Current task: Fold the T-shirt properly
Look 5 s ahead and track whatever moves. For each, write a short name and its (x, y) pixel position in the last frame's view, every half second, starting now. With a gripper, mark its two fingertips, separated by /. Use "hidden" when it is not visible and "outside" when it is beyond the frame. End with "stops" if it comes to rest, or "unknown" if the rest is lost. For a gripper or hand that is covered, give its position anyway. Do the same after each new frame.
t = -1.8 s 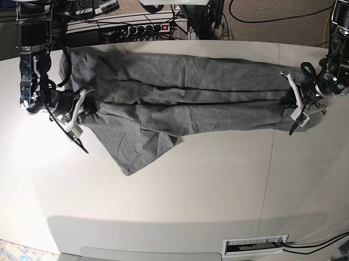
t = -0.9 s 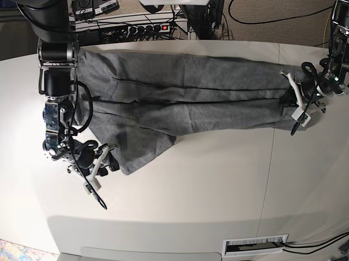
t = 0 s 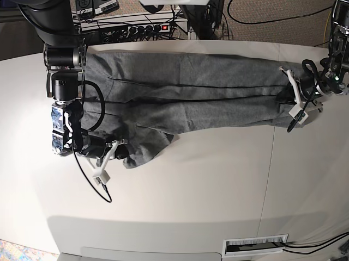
grey T-shirt: (168, 97) (168, 94) (171, 92) (174, 90) (174, 89) (174, 89) (174, 90) (172, 92) stops
robot's left gripper: (277, 99)/(276, 99) (277, 99)/(276, 99) (276, 99)/(275, 99) (276, 99)/(275, 99) (276, 99)/(275, 99) (276, 99)/(275, 99) (275, 103)/(270, 97) (305, 116)/(297, 112) (307, 102)/(299, 99) (296, 101)/(288, 99) (284, 102)/(279, 101)
robot's right gripper: (126, 146)/(126, 146) (121, 135)/(120, 135) (125, 117)/(124, 118) (112, 85)/(111, 85) (92, 76)/(91, 77) (116, 98)/(112, 102) (132, 87)/(131, 87) (126, 91)/(126, 91) stops

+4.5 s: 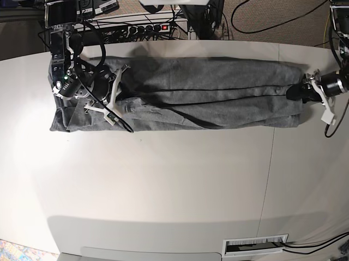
grey T-shirt: (172, 94) (173, 92) (174, 91) (173, 90) (166, 90) (160, 91) (156, 92) stops
robot's left gripper: (296, 101)/(288, 99) (284, 102)/(279, 101) (291, 103)/(290, 102) (260, 111)/(258, 109) (225, 116)/(224, 114) (220, 111)/(216, 106) (215, 108)/(215, 108) (189, 106)/(188, 105) (183, 112)/(183, 111) (217, 104)/(216, 103) (224, 94)/(223, 94)
robot's right gripper: (126, 91)/(126, 91) (126, 91)/(125, 91) (132, 89)/(131, 89) (152, 85)/(151, 85) (151, 85)/(151, 85) (151, 85)/(151, 86) (140, 102)/(139, 102) (125, 98)/(125, 99) (124, 98)/(124, 98) (100, 99)/(100, 99) (63, 86)/(52, 90)

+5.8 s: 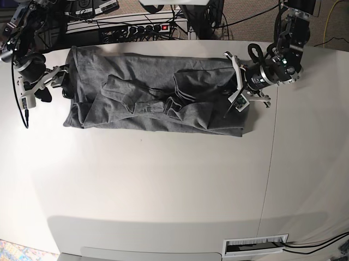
grey T-shirt: (155, 93) (156, 93) (158, 92) (166, 93) (176, 96) (186, 98) (194, 96) (202, 95) stops
robot's left gripper: (223, 94)/(222, 93) (222, 94)/(222, 93) (222, 94)/(221, 94) (220, 91)/(220, 91) (201, 80)/(200, 80) (200, 79)/(199, 78) (211, 83)/(211, 82) (232, 95)/(231, 95) (238, 97)/(237, 96) (271, 108)/(271, 107) (274, 109)/(273, 109)
robot's right gripper: (73, 91)/(53, 95) (88, 89)/(72, 90) (117, 89)/(101, 93) (111, 88)/(109, 88) (119, 107)/(117, 108) (182, 106)/(180, 108) (208, 94)/(201, 102) (216, 86)/(210, 95) (229, 80)/(221, 94) (229, 88)/(221, 102) (220, 75)/(213, 89)

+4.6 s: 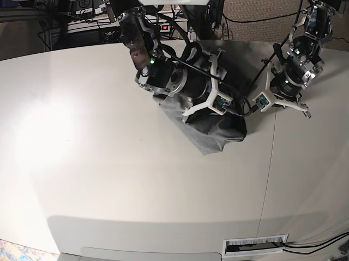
robot's left gripper: (273, 108)/(272, 108) (273, 110)/(272, 109) (276, 112)/(276, 111) (281, 116)/(280, 116) (282, 121)/(281, 120) (272, 118)/(271, 118) (251, 127)/(245, 122) (232, 111)/(226, 101) (237, 129)/(233, 113) (223, 121)/(223, 107) (219, 137)/(218, 123)
robot's right gripper: (234, 86)/(227, 101) (221, 73)/(215, 87) (241, 65)/(236, 80) (240, 44)/(236, 59) (239, 64)/(233, 80) (211, 105)/(200, 120) (149, 125)/(138, 133) (143, 121)/(132, 129) (147, 121)/(136, 129) stops

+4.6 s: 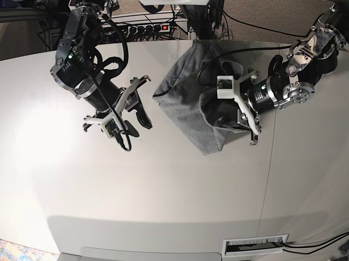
grey T-shirt: (205, 94) (206, 94) (207, 95) (211, 96) (216, 98) (217, 98) (217, 98) (217, 98) (224, 105) (234, 115) (243, 125)
robot's left gripper: (220, 128)/(220, 114) (219, 134)/(219, 120) (244, 135)/(244, 133) (259, 119)/(258, 118) (290, 152)/(287, 145) (277, 150)/(276, 149) (227, 113)/(226, 113) (210, 82)/(209, 82) (216, 75)/(216, 74) (256, 102)/(255, 101) (282, 143)/(281, 143)
robot's right gripper: (147, 120)/(137, 128) (147, 120)/(137, 128) (147, 120)/(137, 128) (147, 120)/(137, 128) (147, 120)/(136, 127) (138, 134)/(138, 135) (162, 162)/(162, 162) (201, 163)/(201, 163) (205, 134)/(205, 134) (171, 108)/(171, 108) (185, 103)/(185, 103)

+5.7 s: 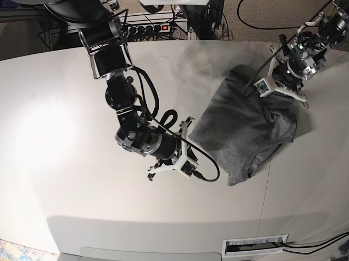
grey T-shirt: (243, 125) (245, 125) (252, 129) (252, 128) (254, 127) (254, 129) (260, 135) (274, 148) (279, 153) stops
robot's left gripper: (275, 93)/(274, 93) (273, 88)/(272, 87) (288, 120)/(287, 119) (290, 156)/(290, 156) (301, 163)/(301, 162) (232, 131)/(232, 130) (231, 127)/(231, 126) (255, 153)/(254, 152) (255, 158)/(254, 157) (267, 130)/(266, 129) (283, 79)/(283, 79)
robot's right gripper: (189, 156)/(189, 156) (201, 148)/(201, 148) (209, 120)/(209, 121) (230, 98)/(230, 98) (200, 127)/(199, 128) (133, 155)/(133, 156) (111, 137)/(111, 137) (104, 116)/(103, 116) (109, 93)/(109, 93) (89, 85)/(89, 85) (95, 50)/(94, 50)

